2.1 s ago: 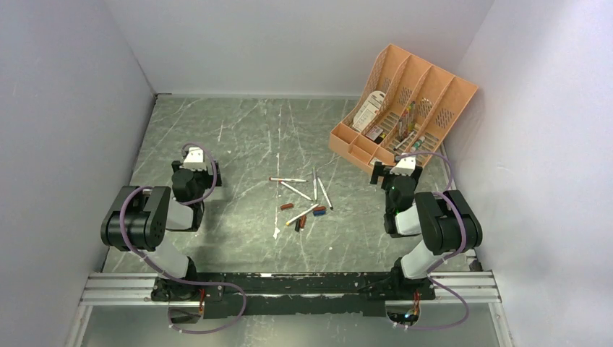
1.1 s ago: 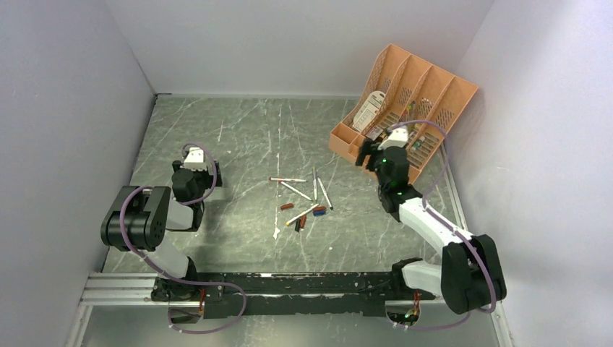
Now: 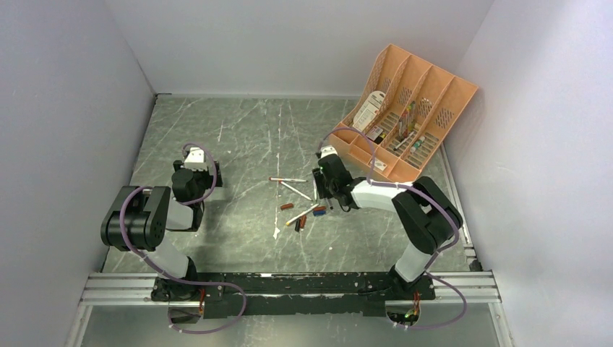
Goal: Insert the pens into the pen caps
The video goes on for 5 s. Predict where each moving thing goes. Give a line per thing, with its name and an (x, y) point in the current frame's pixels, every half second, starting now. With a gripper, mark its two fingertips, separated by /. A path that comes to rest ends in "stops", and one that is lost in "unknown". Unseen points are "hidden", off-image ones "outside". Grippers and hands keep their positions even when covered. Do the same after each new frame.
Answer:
white pen with dark end: (325, 193) (327, 183) (320, 159) (308, 160) (308, 162) (310, 161) (308, 162) (312, 162) (312, 163) (301, 162) (280, 160)
robot's left gripper: (194, 166)/(217, 167) (188, 160)/(213, 159) (245, 137)/(263, 142) (299, 170)/(299, 182) (317, 176)/(315, 183) (315, 171)/(311, 186) (318, 177)/(318, 177) (324, 173)/(324, 173) (316, 170)/(320, 185) (319, 168)/(319, 173) (303, 166)/(304, 166)
robot's right gripper: (320, 189)/(330, 185) (325, 177)/(327, 176) (320, 152)/(321, 151) (307, 155)/(308, 154) (306, 156)/(306, 155) (309, 155)/(310, 154) (306, 155)/(307, 155) (309, 154)/(318, 148) (312, 153)/(313, 152) (307, 157)/(308, 156) (312, 154)/(325, 150)

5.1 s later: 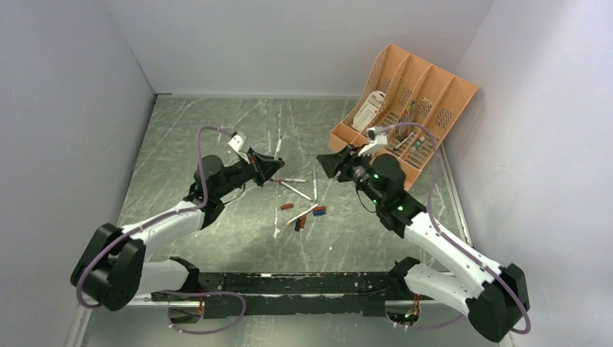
white pen with dark end: (274, 159) (259, 159) (258, 162) (257, 164) (257, 164) (264, 167) (284, 177) (297, 182) (301, 183) stops
reddish-brown pen cap: (303, 221) (303, 221) hidden hidden hidden hidden (322, 162) (319, 156) (314, 149) stops
robot's left gripper: (283, 161)/(283, 161) (265, 161)/(265, 161) (264, 165)/(264, 165) (262, 167)/(262, 167) (262, 166)/(262, 166) (264, 168)/(265, 168) (299, 187)/(299, 188) (307, 190)/(307, 190) (311, 186)/(311, 186) stops
robot's right gripper: (318, 156)/(328, 156) (314, 210)/(321, 209) (303, 218)/(316, 215) (301, 218)/(311, 216) (298, 220)/(308, 218) (303, 217)/(304, 217) (313, 171)/(315, 171) (321, 150)/(323, 150) (314, 146)/(315, 146) stops

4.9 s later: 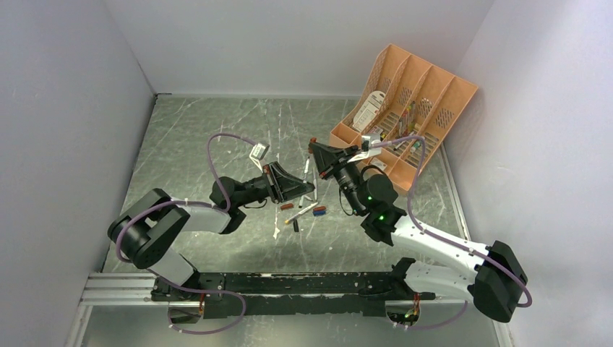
white pen with dark end: (305, 182) (305, 182) (305, 181) (306, 181) (307, 181) (310, 181) (312, 180) (312, 176) stops
robot's left gripper: (313, 187)/(313, 187) (315, 187)/(315, 187) (315, 187)/(315, 187) (315, 186)/(315, 187) (315, 187)/(315, 187) (318, 184)/(318, 184) (319, 184)/(319, 184) (319, 181)/(319, 181) (321, 171)/(322, 172) (319, 175)/(319, 175) (318, 176)/(318, 176)
robot's right gripper: (313, 142)/(314, 142) (314, 142)/(315, 141) (313, 144)/(314, 143) (314, 145)/(315, 145) (312, 148)/(314, 147) (318, 150)/(319, 149) (320, 153)/(321, 153) (316, 156)/(318, 156) (312, 165)/(325, 160) (311, 155)/(328, 150) (314, 151)/(318, 150)

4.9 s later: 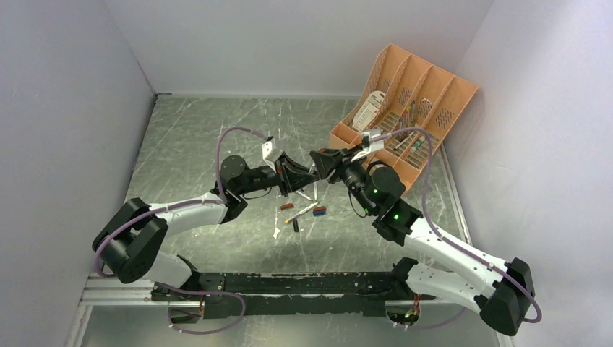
white pen with dark end: (313, 172) (317, 172) (326, 170) (328, 163) (277, 145) (271, 152) (265, 153) (260, 153) stops
reddish-brown pen cap: (321, 154) hidden hidden (338, 147) (279, 131) hidden hidden hidden hidden hidden hidden
white pen: (315, 184) (315, 184) (315, 184) (315, 184) (315, 184) (315, 184) hidden hidden hidden (306, 175) (297, 181)
robot's left gripper: (318, 175)/(318, 175) (323, 175)/(323, 176) (333, 173)/(333, 173) (335, 169)/(335, 169) (280, 150)/(281, 150) (269, 153)/(275, 154) (263, 152)/(275, 153) (259, 144)/(272, 144) (271, 148)/(284, 148) (292, 147)/(298, 145) (300, 159)/(304, 161)
robot's right gripper: (312, 151)/(321, 148) (319, 153)/(320, 152) (329, 151)/(331, 151) (323, 165)/(337, 164) (320, 178)/(337, 177) (319, 186)/(337, 185) (306, 174)/(317, 173) (311, 186)/(317, 186) (319, 183)/(321, 183) (308, 182)/(310, 181) (298, 185)/(300, 184)

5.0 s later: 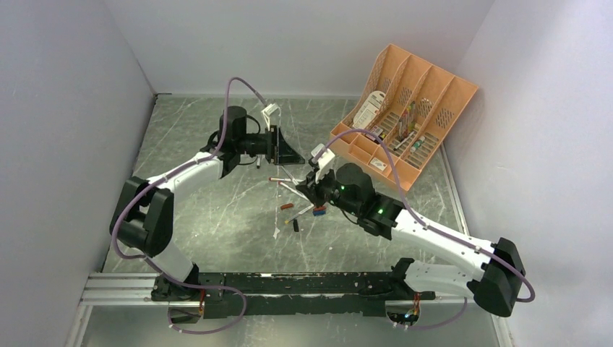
white pen: (296, 181) (296, 195) (298, 200) (298, 195) (299, 193) (302, 186) (306, 182) (306, 183) (310, 166) (315, 149) (316, 138)
robot's left gripper: (299, 158)/(304, 161) (295, 139)/(296, 149) (293, 176)/(291, 192) (296, 186)/(292, 203) (297, 186)/(294, 205) (301, 179)/(298, 200) (296, 176)/(294, 195) (296, 189)/(296, 190) (298, 168)/(298, 169) (310, 149)/(310, 150) (306, 147)/(306, 148)
robot's right gripper: (297, 185)/(298, 184) (301, 204)/(302, 203) (302, 203)/(303, 201) (304, 203)/(305, 202) (310, 205)/(310, 203) (308, 197)/(309, 196) (309, 192)/(310, 191) (309, 192)/(309, 190) (347, 162)/(367, 160) (323, 150)/(337, 149) (310, 134)/(317, 133)

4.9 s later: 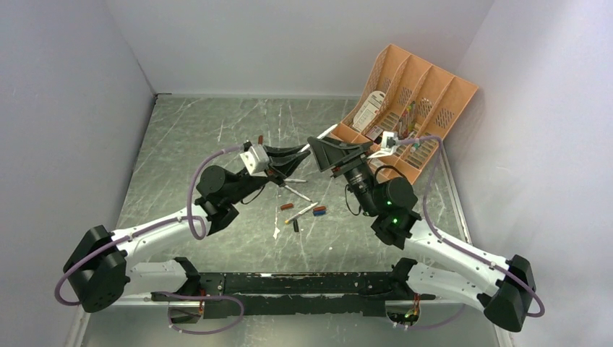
white pen: (317, 139) (309, 138) (295, 138) (277, 133) (256, 135) (250, 140) (247, 139) stops
brown pen cap: (286, 206) (286, 206) (286, 206) (286, 206) (286, 206) (286, 206) (286, 206) (281, 197) (278, 194) hidden hidden
robot's left gripper: (308, 148)/(308, 148) (305, 141)/(312, 154) (311, 144)/(311, 145) (265, 137)/(266, 137) (264, 143)/(265, 143) (256, 148)/(257, 148) (254, 148)/(255, 148) stops
robot's right gripper: (311, 136)/(321, 135) (307, 130)/(308, 130) (297, 137)/(298, 136) (319, 139)/(326, 139) (313, 200)/(324, 197) (293, 205)/(294, 205) (289, 210)/(290, 209) (282, 197)/(283, 196) (281, 192)/(286, 191) (269, 193)/(280, 190) (276, 190)/(279, 189)

